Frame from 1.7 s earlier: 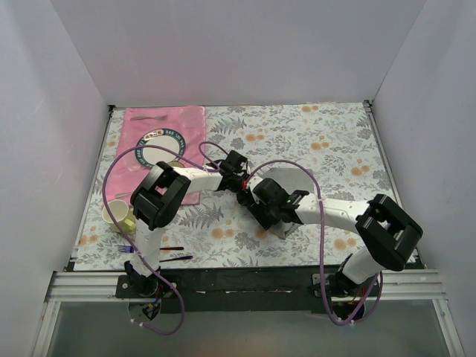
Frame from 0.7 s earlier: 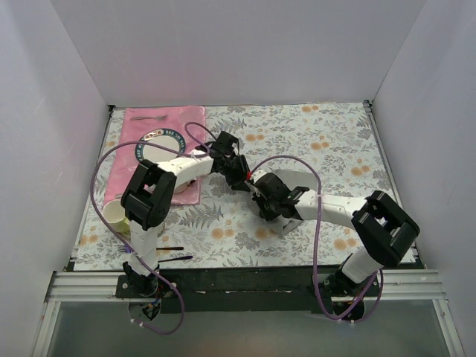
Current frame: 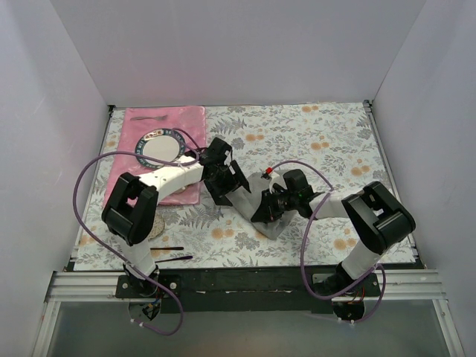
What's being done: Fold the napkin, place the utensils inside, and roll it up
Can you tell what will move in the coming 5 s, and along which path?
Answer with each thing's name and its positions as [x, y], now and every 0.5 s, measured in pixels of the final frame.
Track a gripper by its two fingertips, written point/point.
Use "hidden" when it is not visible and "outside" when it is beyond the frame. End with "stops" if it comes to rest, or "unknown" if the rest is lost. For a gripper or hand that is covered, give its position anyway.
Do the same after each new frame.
robot's left gripper: [232, 205]/[250, 192] [236, 219]/[249, 209] [244, 213]/[248, 210] [244, 212]/[248, 209] [242, 212]/[246, 209] [241, 212]/[246, 209] [242, 212]/[247, 209] [239, 204]/[249, 197] [236, 184]/[251, 176] [235, 215]/[251, 201] [240, 222]/[255, 208]
robot's right gripper: [253, 220]/[254, 220] [254, 222]/[254, 222] [254, 222]/[255, 222] [264, 216]/[270, 213] [258, 226]/[270, 215] [252, 229]/[263, 217] [260, 224]/[260, 224] [257, 224]/[259, 223] [255, 227]/[257, 226] [260, 228]/[261, 228] [260, 228]/[261, 229]

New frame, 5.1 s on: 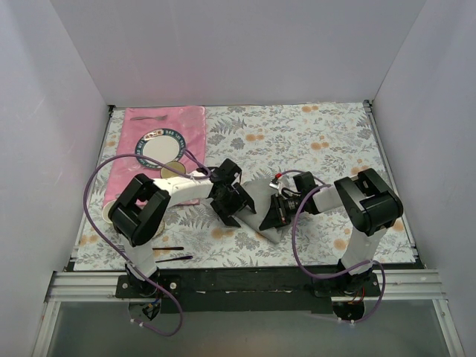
robot's left gripper: [240, 225]/[254, 212] [248, 217]/[250, 215] [247, 217]/[249, 215] [246, 217]/[248, 215] [245, 217]/[247, 215] [229, 202]/[241, 194] [223, 193]/[239, 181] [236, 215]/[252, 203] [239, 217]/[250, 208] [243, 215]/[248, 211] [243, 215]/[248, 211]
robot's right gripper: [260, 228]/[261, 229] [259, 228]/[261, 228] [256, 218]/[268, 206] [252, 232]/[261, 216] [258, 225]/[261, 222] [253, 224]/[255, 222] [250, 223]/[252, 222] [253, 222]/[254, 222] [254, 222]/[255, 222] [257, 217]/[265, 213] [251, 224]/[264, 210]

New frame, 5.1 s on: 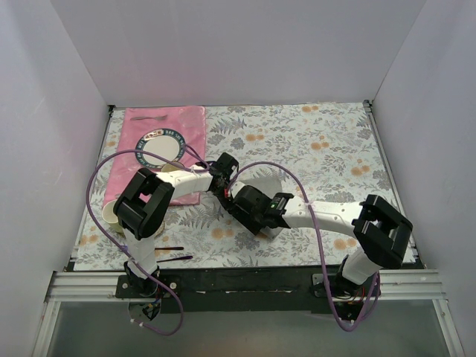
robot's left gripper: [243, 215]/[248, 211] [243, 215]/[248, 211] [237, 210]/[250, 200] [226, 195]/[240, 185] [228, 210]/[245, 196] [229, 210]/[244, 197] [232, 205]/[237, 201] [233, 205]/[239, 201] [235, 206]/[240, 202] [234, 205]/[247, 196] [228, 190]/[244, 178]
robot's right gripper: [253, 224]/[264, 210] [251, 227]/[261, 215] [254, 221]/[257, 218] [249, 218]/[252, 216] [248, 218]/[251, 217] [249, 219]/[252, 218] [253, 220]/[260, 217] [246, 221]/[258, 206] [247, 222]/[256, 206] [249, 215]/[253, 209] [246, 214]/[251, 210]

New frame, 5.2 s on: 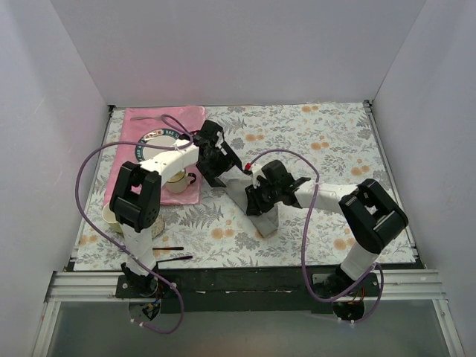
robot's left gripper: [226, 186]/[242, 171] [233, 202]/[253, 187] [230, 206]/[247, 192] [234, 204]/[241, 198] [234, 204]/[241, 198] [233, 204]/[240, 199] [229, 200]/[246, 188] [224, 197]/[243, 182] [238, 208]/[256, 194] [237, 208]/[249, 198] [237, 207]/[245, 201]
robot's right gripper: [247, 213]/[252, 210] [247, 213]/[250, 212] [248, 214]/[251, 213] [251, 210]/[260, 207] [244, 219]/[258, 201] [251, 219]/[260, 207] [252, 216]/[255, 212] [253, 214]/[256, 212] [253, 216]/[256, 216] [253, 214]/[258, 214] [244, 216]/[258, 201]

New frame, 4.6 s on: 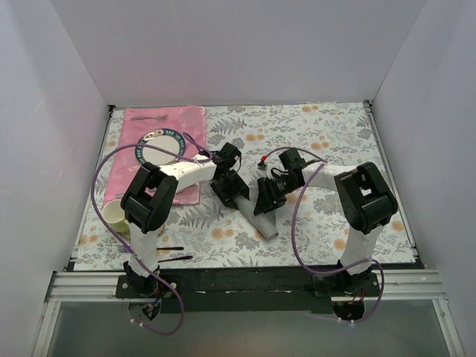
robot's left gripper: [237, 208]/[247, 200] [237, 207]/[245, 201] [235, 208]/[247, 198] [229, 200]/[248, 186] [235, 201]/[254, 186] [241, 204]/[251, 196] [242, 204]/[250, 198] [243, 205]/[251, 199] [241, 207]/[255, 196] [230, 195]/[245, 180] [241, 206]/[258, 193]
robot's right gripper: [254, 213]/[260, 212] [244, 218]/[257, 202] [251, 216]/[257, 208] [254, 209]/[258, 206] [252, 212]/[256, 212] [255, 213]/[260, 214] [251, 210]/[265, 199] [246, 225]/[261, 208] [254, 218]/[263, 210] [255, 214]/[263, 210] [254, 212]/[259, 211]

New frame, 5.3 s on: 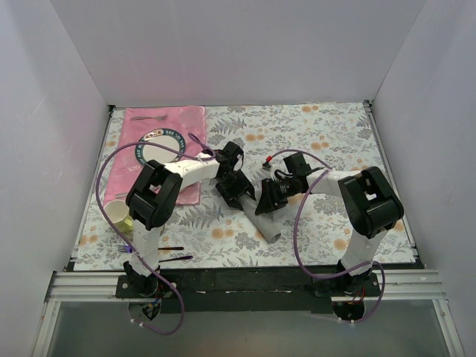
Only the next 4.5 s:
robot's left gripper: [242, 209]/[254, 200] [243, 208]/[251, 202] [243, 208]/[252, 201] [232, 200]/[250, 186] [239, 201]/[258, 186] [245, 208]/[259, 197] [247, 207]/[255, 201] [248, 207]/[255, 201] [241, 207]/[258, 193] [236, 197]/[255, 182]
robot's right gripper: [255, 212]/[260, 212] [245, 218]/[261, 203] [253, 220]/[265, 207] [256, 215]/[261, 212] [255, 215]/[258, 215] [256, 215]/[260, 216] [250, 209]/[264, 198] [251, 222]/[265, 207] [259, 213]/[266, 208] [253, 215]/[255, 215]

